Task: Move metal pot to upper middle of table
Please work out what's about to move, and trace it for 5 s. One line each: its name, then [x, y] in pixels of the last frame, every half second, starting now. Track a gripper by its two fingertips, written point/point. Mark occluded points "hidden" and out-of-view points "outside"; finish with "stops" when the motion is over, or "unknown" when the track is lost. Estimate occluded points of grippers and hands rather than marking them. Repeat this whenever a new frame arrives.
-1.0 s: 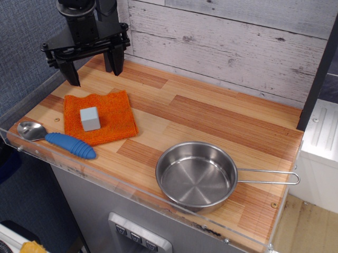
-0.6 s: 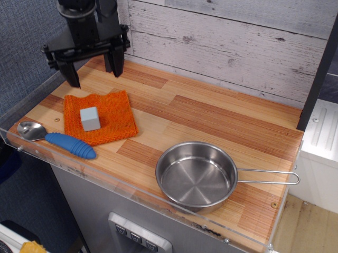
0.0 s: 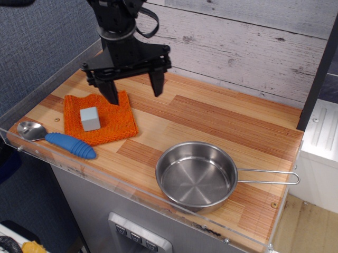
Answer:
metal pot with wire handle: [199, 177] [199, 177] [199, 177] [199, 177] [204, 176] [197, 163] [203, 129] [219, 91] [205, 76] [199, 90] [197, 100]
black robot gripper: [115, 104]/[158, 96] [130, 135]/[172, 133] [142, 167]/[184, 170] [151, 178]/[179, 180] [159, 180]/[168, 181] [153, 164]/[162, 165] [158, 128]/[167, 130] [176, 93]/[184, 94] [165, 77]/[172, 79] [161, 90]/[168, 91] [161, 99]/[168, 101]

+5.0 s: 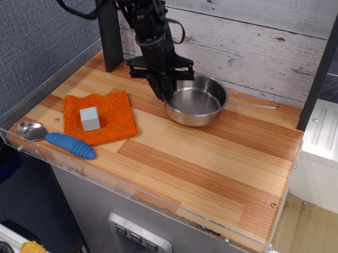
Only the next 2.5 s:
black robot gripper: [161, 99]/[168, 101] [161, 105]/[169, 105] [155, 105]/[171, 105] [149, 93]/[178, 93] [147, 73]/[182, 72] [146, 49]/[185, 49]

